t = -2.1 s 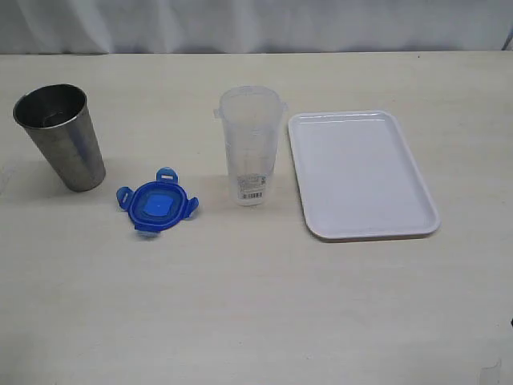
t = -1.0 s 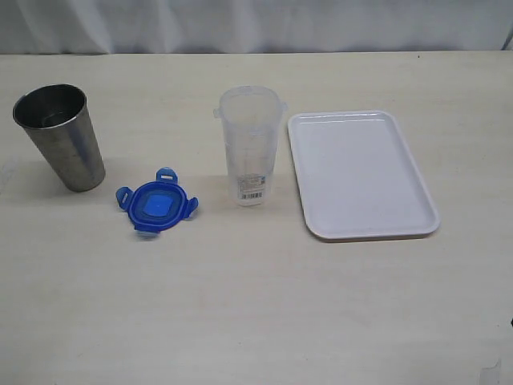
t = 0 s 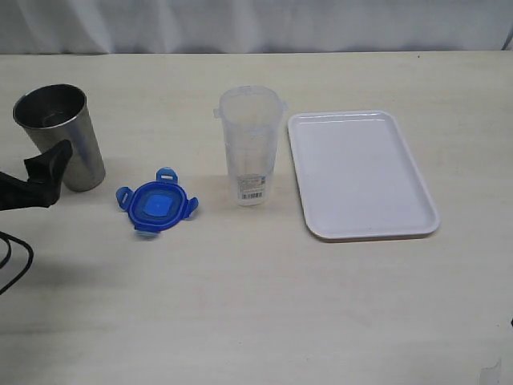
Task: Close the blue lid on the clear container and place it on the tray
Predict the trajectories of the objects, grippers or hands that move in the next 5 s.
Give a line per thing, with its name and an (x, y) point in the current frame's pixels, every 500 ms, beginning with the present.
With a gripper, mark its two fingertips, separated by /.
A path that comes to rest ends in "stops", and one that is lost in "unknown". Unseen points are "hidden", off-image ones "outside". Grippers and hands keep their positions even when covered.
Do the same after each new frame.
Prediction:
steel cup: (62, 137) (62, 137) (62, 137) (62, 137) (62, 137) (62, 137) (62, 132) (65, 98) (101, 48) (158, 34) (192, 46)
black gripper: (68, 143)/(0, 115) (94, 144)/(29, 117) (100, 132)/(36, 108) (105, 133)/(43, 109) (107, 127)/(45, 104) (105, 126)/(46, 103) (101, 120)/(48, 101) (107, 86)/(50, 67) (141, 35)/(84, 20) (198, 24)/(139, 9) (233, 42)/(174, 23)

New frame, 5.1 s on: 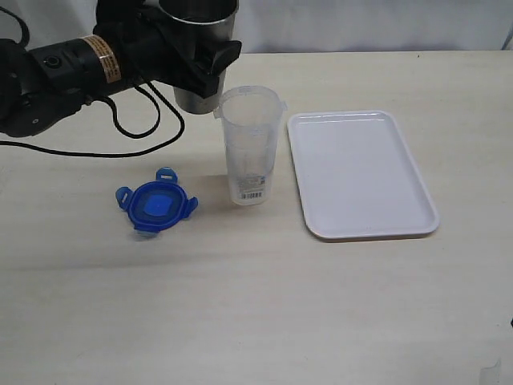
steel cup: (199, 48) (203, 47) (207, 46) (209, 47) (210, 48) (210, 49) (207, 51) (204, 53) (200, 55) (187, 49) (171, 45)
black gripper: (240, 45)/(180, 26) (241, 55)/(189, 23) (242, 64)/(197, 20) (239, 71)/(201, 19) (234, 75)/(203, 20) (228, 79)/(205, 20) (221, 82)/(203, 21) (214, 85)/(201, 22) (208, 88)/(199, 23) (211, 63)/(178, 22) (208, 43)/(157, 23)

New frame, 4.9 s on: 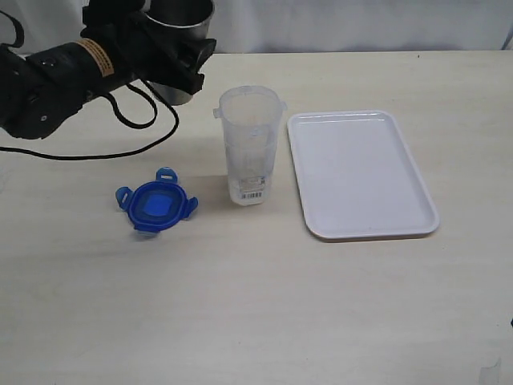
steel cup: (176, 44) (152, 51) (162, 52) (165, 64) stops
black gripper: (214, 43)/(162, 22) (185, 43)/(138, 29) (192, 45)/(148, 31) (194, 56)/(151, 42) (195, 57)/(151, 43) (194, 62)/(146, 45) (192, 76)/(140, 53) (181, 75)/(129, 55) (152, 48)/(98, 32) (123, 18)/(64, 4) outside

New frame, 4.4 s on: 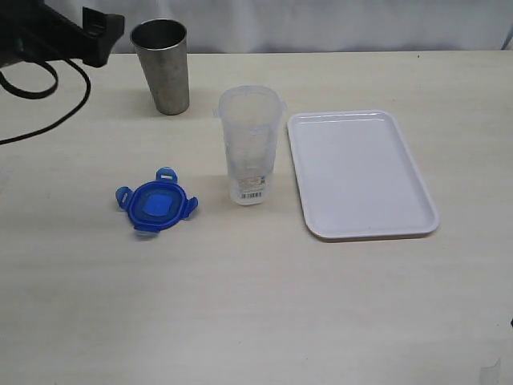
blue lid: (157, 204) (157, 204) (157, 204) (157, 204) (157, 204) (157, 204) (157, 204) (156, 204) (150, 204) (145, 206) (147, 217)
black gripper: (123, 18)/(64, 4) outside outside (85, 108)/(75, 88) (102, 115)/(94, 95) (119, 142)/(114, 120) (130, 177)/(127, 154) (138, 205)/(138, 182) (138, 203)/(140, 186) (134, 205)/(138, 191) (128, 215)/(136, 192)

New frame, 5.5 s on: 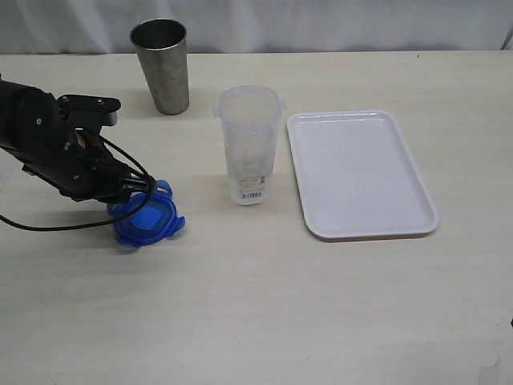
blue lid: (147, 217) (147, 217) (147, 217) (147, 217) (148, 217) (142, 213) (121, 133) (156, 55) (186, 14) (191, 10) (211, 25)
black gripper: (125, 201)/(141, 183) (125, 203)/(142, 184) (127, 205)/(142, 191) (127, 208)/(140, 196) (131, 205)/(138, 198) (130, 205)/(135, 198) (123, 124)/(127, 116) (139, 50)/(141, 38) (166, 10)/(168, 0) (171, 6)/(173, 0) (192, 19)/(195, 11)

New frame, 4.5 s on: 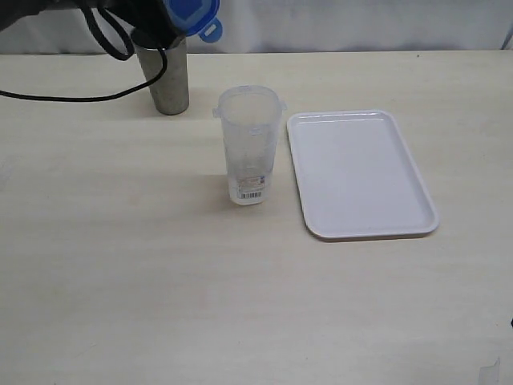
blue lid: (191, 10) (211, 25) (231, 41) (244, 47) (257, 45) (242, 53) (239, 59) (245, 59) (247, 58) (250, 60) (244, 63)
black gripper: (171, 6)/(173, 0) (192, 19)/(195, 11) (213, 31)/(217, 23) (226, 36)/(230, 27) (237, 34)/(241, 26) (224, 42)/(228, 34) (223, 48)/(227, 39) (229, 48)/(233, 39) (230, 47)/(234, 39) (233, 51)/(237, 42) (228, 54)/(232, 45)

